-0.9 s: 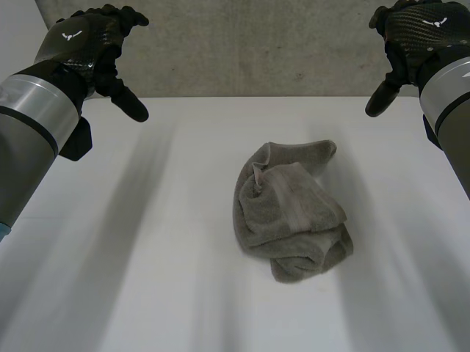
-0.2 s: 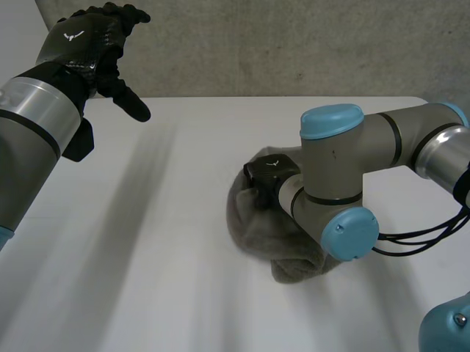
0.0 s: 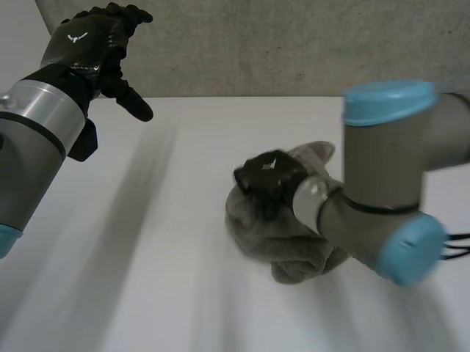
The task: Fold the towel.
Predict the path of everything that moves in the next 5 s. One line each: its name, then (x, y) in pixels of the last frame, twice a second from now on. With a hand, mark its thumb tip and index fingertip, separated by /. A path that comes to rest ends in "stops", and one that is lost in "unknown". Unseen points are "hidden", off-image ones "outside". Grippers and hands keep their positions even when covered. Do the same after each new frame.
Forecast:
gray towel: (286, 213) (300, 264) (301, 263) (301, 263) (303, 263) (240, 129) (210, 170) (217, 206) (220, 210) (220, 202) (217, 194)
left hand: (148, 117)/(151, 18) (214, 184)/(243, 106) (252, 251)/(314, 198) (231, 261)/(290, 194) (249, 265)/(271, 216) (186, 127)/(204, 85) (162, 198)/(194, 143) (163, 270)/(194, 198) (163, 295)/(192, 223) (156, 249)/(169, 214) (128, 242)/(138, 214)
right hand: (266, 214)/(245, 192) (347, 280)/(279, 227) (379, 314)/(330, 238) (377, 241)/(347, 178) (322, 204)/(308, 186) (336, 138)/(324, 118) (353, 192)/(340, 175) (369, 221)/(357, 203) (376, 225)/(363, 207) (377, 227)/(363, 209) (376, 230)/(363, 212)

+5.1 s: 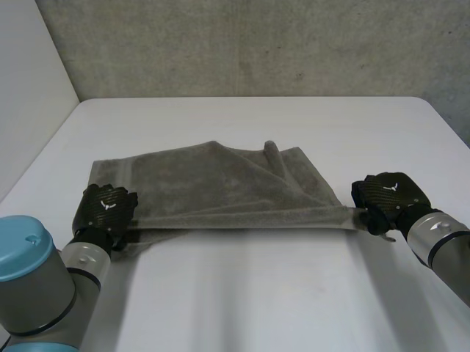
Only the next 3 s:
gray towel: (217, 192) (231, 136) (231, 193) (202, 87) (234, 187) (236, 178) (239, 171)
left hand: (121, 243)/(132, 214) (60, 125)/(73, 88) (117, 163)/(125, 147) (78, 88)/(84, 60) (119, 223)/(131, 195) (104, 223)/(118, 177) (85, 204)/(103, 161)
right hand: (375, 230)/(363, 213) (426, 106)/(408, 84) (360, 173)/(347, 158) (371, 92)/(355, 75) (366, 236)/(347, 214) (388, 217)/(372, 199) (394, 208)/(380, 189)

